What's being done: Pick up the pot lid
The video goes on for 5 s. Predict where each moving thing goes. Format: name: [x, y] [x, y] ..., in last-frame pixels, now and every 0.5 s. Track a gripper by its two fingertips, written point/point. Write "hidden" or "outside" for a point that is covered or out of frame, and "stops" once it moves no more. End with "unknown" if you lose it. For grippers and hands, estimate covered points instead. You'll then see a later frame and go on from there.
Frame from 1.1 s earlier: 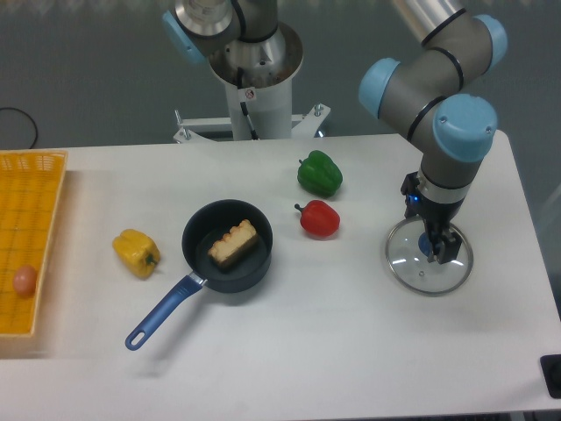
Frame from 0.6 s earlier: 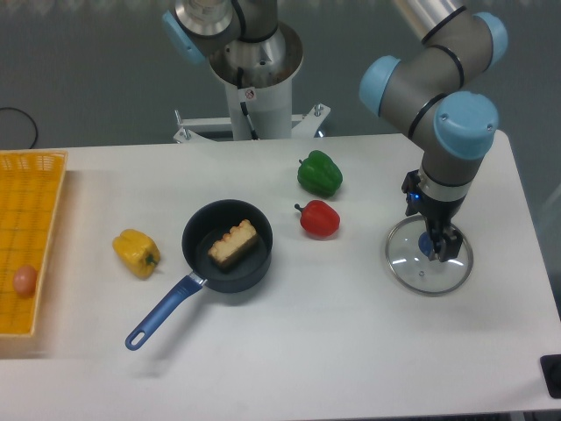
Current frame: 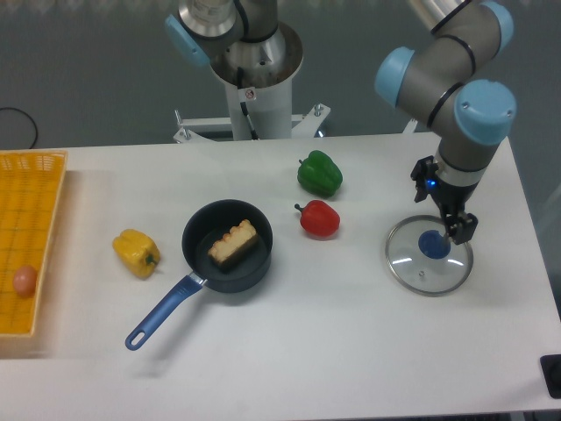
gripper: [446, 239]/[421, 201] [455, 238]/[427, 202] [454, 249]/[427, 213] [454, 256]/[428, 220] [447, 258]/[422, 221] [447, 261]/[422, 224] [443, 263]/[419, 227] [442, 266]/[418, 230] [441, 266]/[417, 230] [441, 265]/[419, 232] [439, 263]/[421, 235]

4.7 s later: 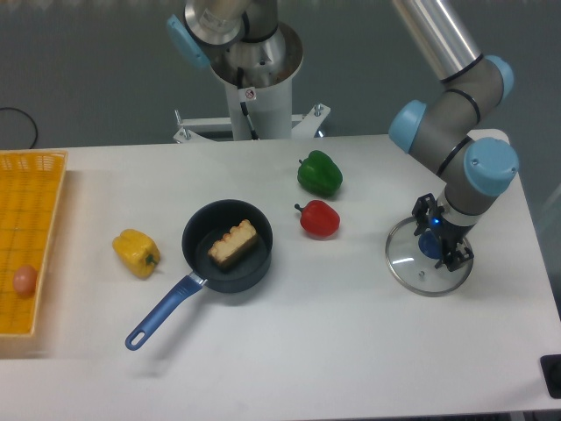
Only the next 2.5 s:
glass pot lid with blue knob: [430, 255] [430, 255] [432, 255] [435, 251] [436, 247] [436, 242]
gripper: [440, 264]/[420, 234] [438, 263]/[421, 236] [438, 262]/[422, 238] [440, 261]/[424, 237] [442, 254]/[427, 230] [441, 248]/[426, 224]

